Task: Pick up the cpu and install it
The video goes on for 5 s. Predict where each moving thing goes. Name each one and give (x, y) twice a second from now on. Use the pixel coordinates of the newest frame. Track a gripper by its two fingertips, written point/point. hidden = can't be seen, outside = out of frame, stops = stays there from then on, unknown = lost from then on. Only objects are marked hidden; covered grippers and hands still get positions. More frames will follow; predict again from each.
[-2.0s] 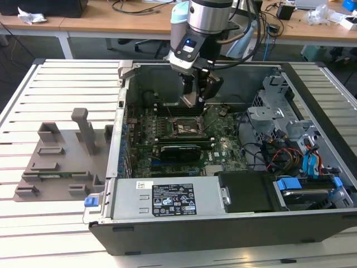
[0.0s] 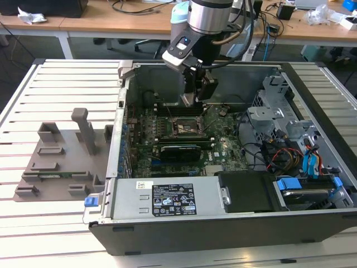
silver square CPU: (191, 99) (191, 99) (191, 99) (191, 99) (191, 99) (191, 100) (191, 102) (191, 103) stops
gripper: (195, 111)/(188, 99) (194, 111)/(188, 99) (193, 111)/(189, 99) (193, 111)/(189, 99) (193, 111)/(189, 99) (193, 113)/(189, 100) (193, 114)/(189, 102) (192, 115)/(188, 103) (192, 116)/(188, 104) stops

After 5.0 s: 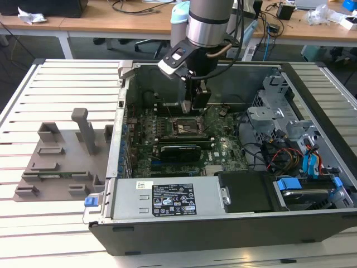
silver square CPU: (190, 106) (190, 109) (190, 111) (190, 112) stops
gripper: (192, 119)/(188, 107) (191, 122)/(188, 110) (191, 123)/(188, 111) (191, 123)/(188, 111) (191, 124)/(188, 112) (191, 124)/(187, 112) (191, 125)/(187, 113) stops

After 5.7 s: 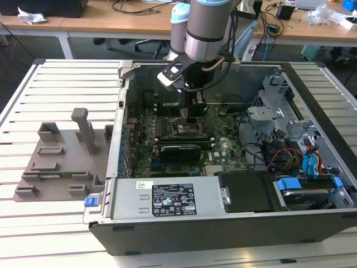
silver square CPU: (189, 114) (189, 114) (189, 115) (189, 116) (189, 117) (189, 118) (188, 119) (188, 121) (187, 124) stops
gripper: (190, 124)/(187, 113) (190, 125)/(187, 113) (190, 126)/(187, 114) (190, 126)/(187, 115) (190, 127)/(187, 116) (189, 128)/(187, 117) (189, 130)/(186, 118) (188, 132)/(186, 120) (187, 134)/(185, 123) stops

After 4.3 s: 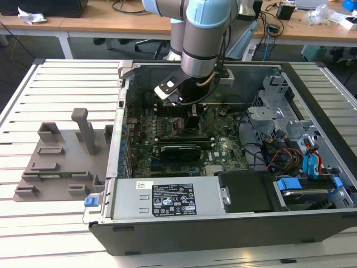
gripper: (187, 135)/(185, 123) (187, 136)/(185, 124) (187, 136)/(185, 124) (187, 136)/(185, 123) (187, 136)/(185, 123) (187, 135)/(185, 122) (187, 133)/(185, 119) (187, 129)/(185, 122) stops

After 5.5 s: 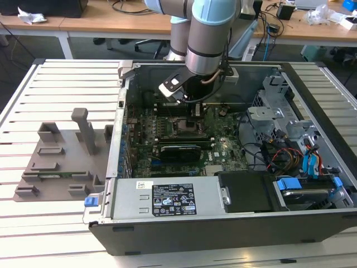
gripper: (190, 128)/(190, 128) (190, 125)/(190, 125) (191, 122)/(191, 121) (191, 119)/(191, 119) (191, 116)/(191, 116) (192, 113)/(192, 113) (192, 110)/(192, 110) (193, 107)/(193, 107) (193, 102)/(193, 102) (194, 99)/(194, 98) (194, 98)/(194, 98)

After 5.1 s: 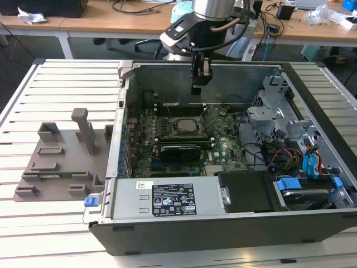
gripper: (194, 98)/(194, 98) (194, 98)/(194, 98) (194, 98)/(194, 98) (194, 96)/(194, 96) (198, 97)/(198, 96) (203, 97)/(203, 97) (207, 97)/(207, 97) (211, 97)/(211, 97) (215, 97)/(215, 97) (218, 97)/(218, 97) (222, 99)/(222, 99)

